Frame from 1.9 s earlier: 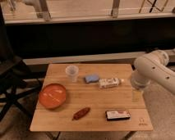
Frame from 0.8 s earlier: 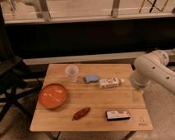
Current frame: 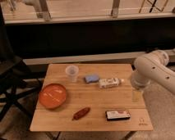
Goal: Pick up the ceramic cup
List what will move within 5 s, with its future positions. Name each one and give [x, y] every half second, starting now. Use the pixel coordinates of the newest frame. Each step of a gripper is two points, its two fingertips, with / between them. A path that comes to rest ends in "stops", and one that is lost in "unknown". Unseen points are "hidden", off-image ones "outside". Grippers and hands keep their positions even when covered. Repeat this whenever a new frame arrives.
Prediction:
robot's right gripper: [135, 102]/[130, 82] [135, 102]/[130, 82] [134, 101]/[129, 81] [126, 97]/[120, 77] [121, 94]/[114, 76] [118, 92]/[110, 74] [113, 90]/[104, 73] [110, 88]/[101, 71] [107, 87]/[98, 71] [104, 86]/[94, 70] [101, 85]/[91, 70]

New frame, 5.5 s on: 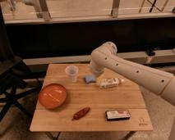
robot's right gripper: [98, 85]/[88, 70] [96, 85]/[85, 70] [94, 84]/[84, 70] [91, 84]/[80, 71] [90, 84]/[79, 72] [88, 85]/[77, 73] [86, 85]/[75, 74] [86, 86]/[74, 75] [85, 86]/[74, 75] stops

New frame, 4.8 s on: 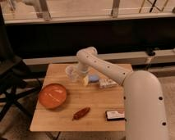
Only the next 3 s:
robot's right gripper: [85, 87]/[74, 76] [85, 87]/[73, 76] [84, 86]/[74, 77] [83, 86]/[75, 78] [79, 82]/[78, 81] [79, 78]/[78, 78] [79, 78]/[78, 77]

